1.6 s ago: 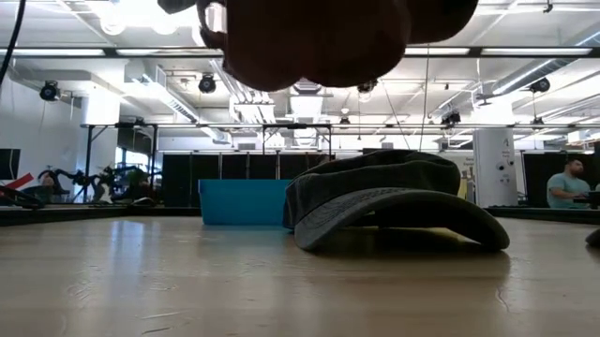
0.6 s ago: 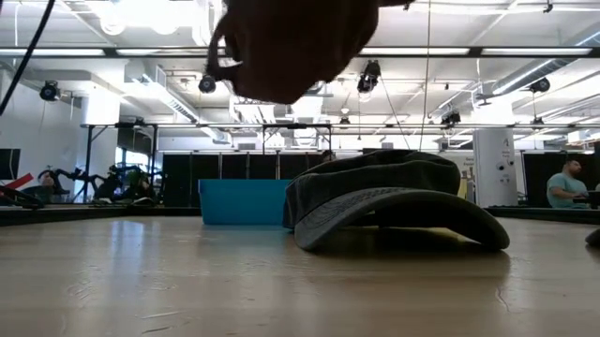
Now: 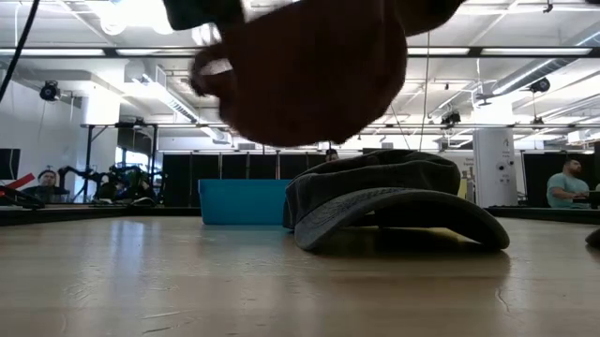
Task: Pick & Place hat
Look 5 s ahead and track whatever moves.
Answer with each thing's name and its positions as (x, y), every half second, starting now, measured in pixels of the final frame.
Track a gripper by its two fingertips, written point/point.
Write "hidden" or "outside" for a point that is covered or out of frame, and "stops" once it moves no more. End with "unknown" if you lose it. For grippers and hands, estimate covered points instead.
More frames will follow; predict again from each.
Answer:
maroon baseball cap: (321, 56) (331, 45) (335, 32) (313, 15) (302, 11) (297, 17) (293, 20) (295, 22) (292, 24) (290, 29) (289, 36)
robot's left gripper: (249, 47)/(250, 45) (216, 34)/(217, 32) (219, 60)/(220, 59) outside (312, 52)/(314, 51) (289, 34)/(290, 32) (272, 9)/(273, 6) (307, 12)/(308, 9) (302, 25)/(302, 22) (257, 21)/(258, 18) (235, 78)/(235, 77)
robot's right gripper: (428, 16)/(428, 16) (431, 14)/(431, 14) (433, 9)/(433, 9) (416, 7)/(416, 7) outside outside outside outside outside (384, 26)/(384, 26) (376, 20)/(376, 19)

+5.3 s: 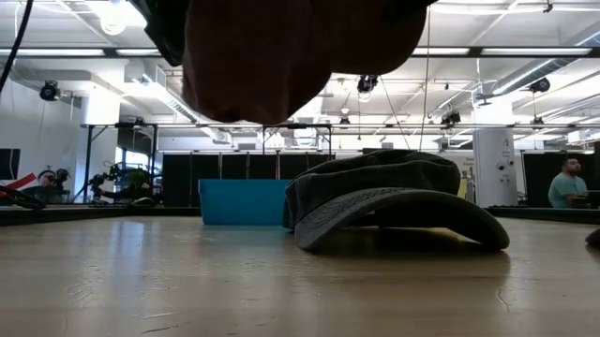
maroon baseball cap: (289, 39) (287, 59) (286, 80) (305, 122) (321, 148) (324, 156) (325, 159) (321, 155) (318, 151) (312, 148) (311, 146)
dark grey baseball cap: (390, 199) (390, 199) (390, 199) (390, 199) (392, 199) (397, 199) (401, 199) stops
robot's left gripper: (239, 88)/(239, 87) (220, 63)/(219, 62) (219, 117)/(218, 115) (277, 189)/(277, 189) (282, 92)/(282, 89) (333, 179)/(334, 178) (339, 186)/(340, 185) (363, 117)/(364, 114) (348, 123)/(350, 121) (309, 153)/(311, 149) (279, 121)/(272, 106)
robot's right gripper: (385, 21)/(385, 21) (381, 47)/(381, 47) (378, 67)/(378, 67) (392, 78)/(392, 78) (419, 115)/(419, 115) (420, 117)/(419, 117) (422, 116)/(422, 116) (402, 82)/(402, 82) (413, 82)/(413, 81) stops

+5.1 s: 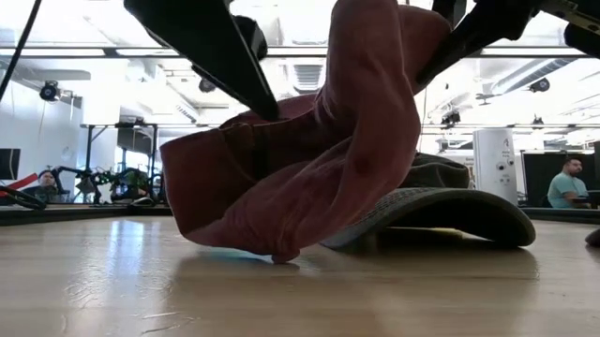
maroon baseball cap: (311, 146) (311, 142) (309, 133) (304, 122) (296, 105) (279, 73) (282, 57) (316, 44) (364, 60) (369, 105) (366, 129)
robot's left gripper: (273, 114)/(264, 100) (191, 130)/(144, 140) (192, 120)/(151, 135) (191, 121)/(152, 134) (154, 138)/(108, 151) (117, 113)/(67, 129) (148, 86)/(123, 108) (153, 59)/(149, 72) (180, 61)/(184, 71) (188, 58)/(193, 67) (190, 59)/(195, 69)
robot's right gripper: (416, 81)/(416, 81) (415, 82)/(415, 82) (415, 82)/(414, 82) (410, 80)/(410, 80) (398, 69)/(398, 69) (376, 64)/(375, 64) (350, 65)/(350, 65) (361, 39)/(361, 39) (405, 51)/(405, 51) (394, 86)/(394, 86) (397, 125)/(397, 125)

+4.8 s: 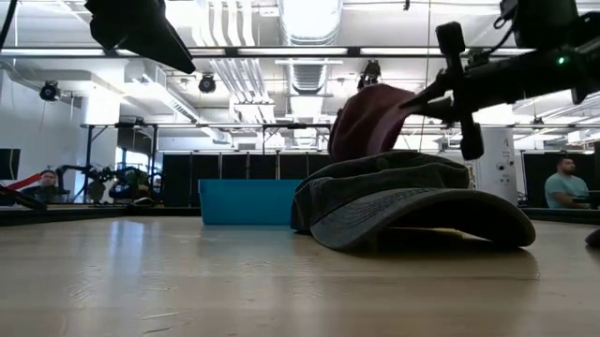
maroon baseball cap: (370, 126) (356, 133) (359, 147) (369, 150) (376, 154) (377, 166) (368, 170) (361, 172) stops
yellow plastic bin: (389, 201) (389, 201) (389, 201) (391, 201) (401, 201) (401, 201) (401, 201) (390, 201) (384, 201) stops
robot's left gripper: (189, 58)/(194, 68) (190, 65)/(194, 74) (190, 65)/(194, 75) (192, 66)/(196, 75) (193, 66)/(198, 75) (198, 74)/(203, 83) (224, 79)/(225, 89) (227, 82)/(229, 93) (282, 85)/(278, 80) (291, 99)/(287, 98) (319, 135)/(316, 142)
robot's right gripper: (398, 109)/(398, 109) (379, 105)/(379, 105) (380, 139)/(380, 139) (391, 135)/(399, 154) (420, 137)/(432, 156) (438, 142)/(448, 147) (411, 169)/(420, 170) (387, 182)/(394, 182) (401, 131)/(406, 133) (464, 89)/(470, 103) (544, 77)/(563, 110)

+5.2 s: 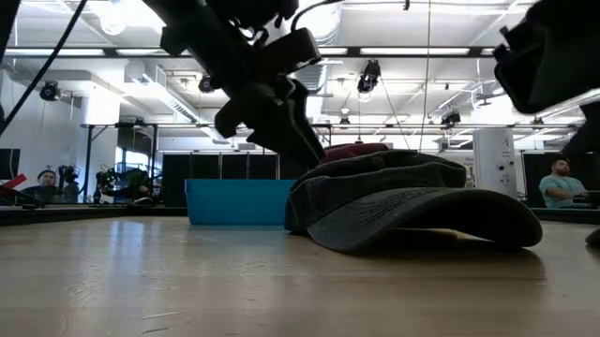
dark grey baseball cap: (406, 201) (358, 204) (309, 206) (274, 204) (260, 205) (247, 200) (251, 173) (288, 119) (291, 51) (253, 39) (242, 45)
cap with dark curved brim: (595, 238) (593, 232) (591, 226) (577, 219) stops
robot's left gripper: (319, 154)/(315, 161) (313, 181)/(302, 185) (295, 159)/(278, 156) (306, 150)/(292, 145) (249, 153)/(235, 159) (229, 215)/(216, 220) (259, 169)/(247, 169) outside outside (290, 46)/(291, 23) (284, 89)/(281, 82)
robot's right gripper: (540, 111)/(566, 149) (452, 166)/(483, 203) (447, 198)/(472, 222) (380, 167)/(398, 189) (376, 172)/(394, 194) (359, 197)/(377, 218) (313, 130)/(323, 151) (336, 76)/(336, 76) (355, 48)/(355, 48) (348, 14)/(348, 13) outside

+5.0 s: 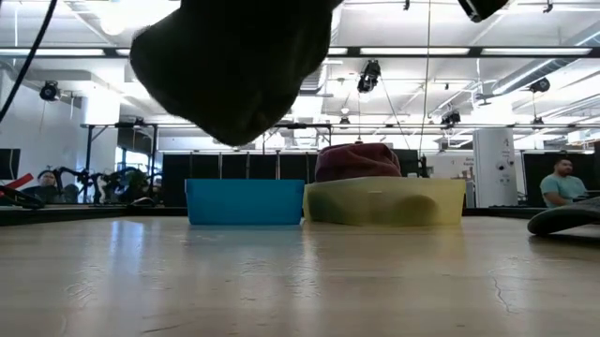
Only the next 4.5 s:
dark grey baseball cap: (242, 45) (250, 28) (237, 11) (245, 8) (239, 9) (243, 12) (232, 33) (218, 36) (208, 22) (199, 7)
robot's left gripper: (284, 89)/(281, 82) (263, 12)/outside (269, 104)/(269, 96) outside (184, 76)/(184, 74) (247, 32)/(246, 8) (270, 49)/(271, 26) (273, 49)/(269, 32) (227, 40)/(215, 28) outside
robot's right gripper: outside outside outside outside outside outside (316, 24)/(316, 24) outside outside outside

